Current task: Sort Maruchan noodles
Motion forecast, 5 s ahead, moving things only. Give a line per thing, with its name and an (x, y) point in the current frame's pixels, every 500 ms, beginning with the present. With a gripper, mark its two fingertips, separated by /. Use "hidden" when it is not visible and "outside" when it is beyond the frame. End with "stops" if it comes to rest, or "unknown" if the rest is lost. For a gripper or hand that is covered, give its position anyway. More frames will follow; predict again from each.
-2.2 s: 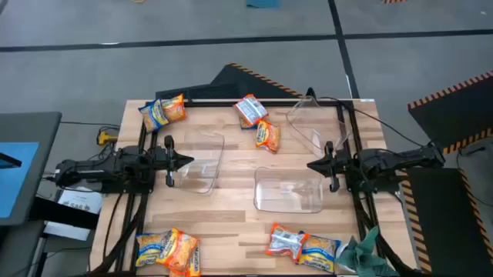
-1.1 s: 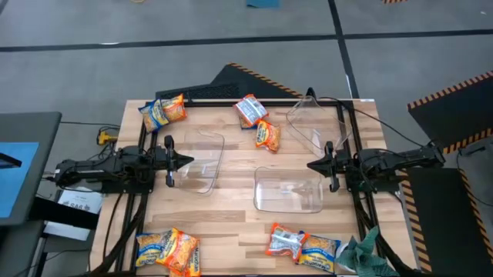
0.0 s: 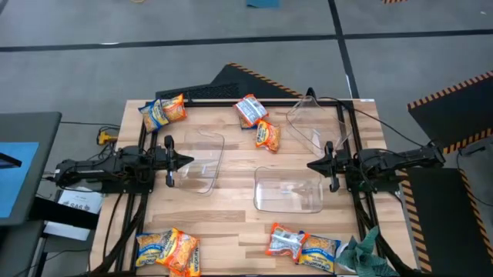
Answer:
robot's right gripper: (307, 167)/(307, 165) (308, 167)/(307, 165) (307, 167)/(307, 165) (307, 167)/(307, 165) (307, 167)/(307, 165) (307, 167)/(307, 165) (308, 166)/(307, 164) (317, 142)/(317, 140) (270, 130)/(275, 122) (259, 136)/(265, 129) (263, 136)/(269, 128)

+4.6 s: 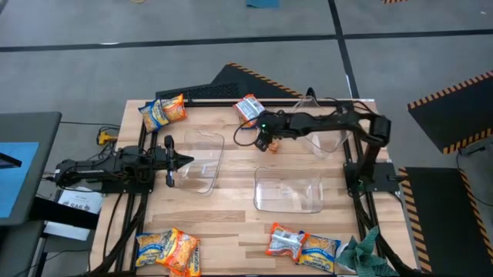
orange noodle packet: (267, 136) (267, 136) (268, 137) (269, 137) (277, 128) (291, 114) (302, 110) (307, 116) (307, 123) stops
robot's right gripper: (260, 134)/(266, 127) (263, 135)/(269, 128) (265, 142)/(271, 135) (267, 141)/(268, 138) (263, 136)/(263, 136) (277, 116)/(277, 116) (313, 115)/(313, 115) (310, 112)/(313, 111) (267, 113)/(274, 108) (244, 110)/(252, 104) (247, 109)/(254, 104)

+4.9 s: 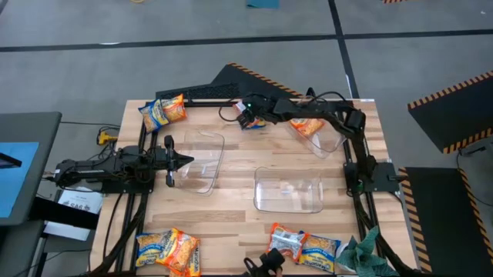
orange noodle packet with white label: (251, 110) (251, 110) (252, 109) (270, 113) (293, 118) (315, 124) (321, 128) (322, 133) stops
robot's left gripper: (194, 159)/(194, 159) (194, 159)/(194, 159) (194, 159)/(194, 159) (194, 159)/(194, 159) (194, 159)/(194, 159) (194, 159)/(194, 159) (194, 159)/(194, 159) (194, 159)/(194, 159) (192, 157)/(192, 157) (180, 122)/(180, 123) (162, 106)/(170, 107)
robot's right gripper: (246, 110)/(253, 105) (251, 113)/(259, 108) (254, 110)/(255, 110) (258, 108)/(258, 108) (311, 117)/(311, 117) (332, 124)/(332, 124) (330, 127)/(335, 124) (296, 133)/(303, 125) (284, 138)/(288, 129) (281, 140)/(285, 131) (276, 144)/(280, 135)

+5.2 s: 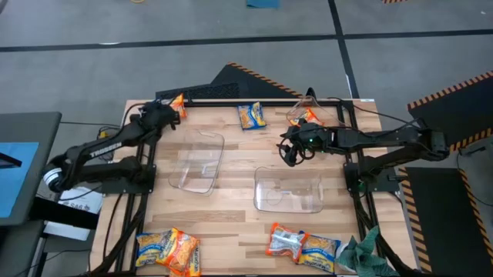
blue noodle packet: (154, 115) (154, 115) (153, 114) (154, 114) (157, 115) (157, 115) (157, 115) (157, 115) (158, 115) (164, 112) (182, 108)
robot's left gripper: (154, 111)/(163, 110) (156, 114)/(164, 113) (156, 115)/(164, 114) (160, 119)/(160, 119) (163, 107)/(163, 107) (161, 114)/(163, 114) (159, 116)/(168, 115) (160, 118)/(169, 117) (162, 124)/(163, 124) (168, 116)/(168, 116) (184, 109)/(184, 109)

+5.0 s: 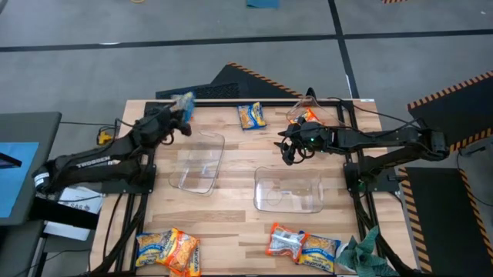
blue noodle packet: (182, 108) (198, 142) (206, 165) (203, 168) stops
orange noodle packet: (176, 112) (176, 112) (176, 112) (176, 112) (176, 112) (176, 112) (178, 112) (188, 94) (215, 105) (234, 110) (281, 105)
robot's left gripper: (184, 109)/(184, 109) (206, 163)/(206, 164) (202, 149)/(204, 156) (185, 109)/(193, 114) (177, 110)/(185, 110) (179, 110)/(187, 109) (187, 110)/(187, 110) (191, 91)/(191, 91) (216, 106)/(216, 106) (234, 111)/(234, 111) (281, 105)/(281, 105)
robot's right gripper: (273, 142)/(278, 133) (273, 142)/(278, 133) (273, 142)/(278, 133) (271, 141)/(276, 132) (266, 143)/(271, 135) (265, 143)/(270, 135) (265, 144)/(269, 135) (265, 144)/(269, 135) (267, 139)/(271, 129) (285, 123)/(289, 113) (288, 121)/(293, 111)

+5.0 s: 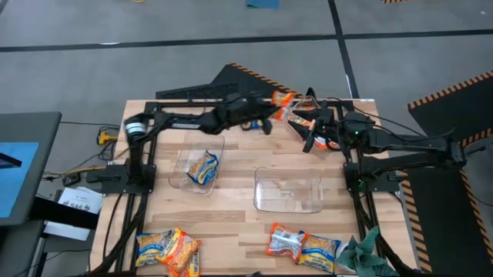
orange noodle packet: (281, 105) (307, 110) (307, 122) (307, 123) (308, 124) (309, 125) (309, 125) (309, 125) stops
robot's left gripper: (281, 105)/(281, 105) (308, 105)/(309, 107) (304, 99)/(307, 106) (262, 96)/(265, 104) (217, 118)/(218, 128) (202, 116)/(203, 126) (207, 119)/(209, 128) stops
robot's right gripper: (288, 121)/(293, 111) (288, 121)/(293, 111) (288, 121)/(293, 111) (288, 124)/(292, 114) (275, 124)/(280, 116) (255, 122)/(262, 116) (255, 127)/(261, 122) (257, 121)/(260, 119) (263, 125)/(263, 125) (263, 134)/(263, 134) (255, 119)/(255, 118)

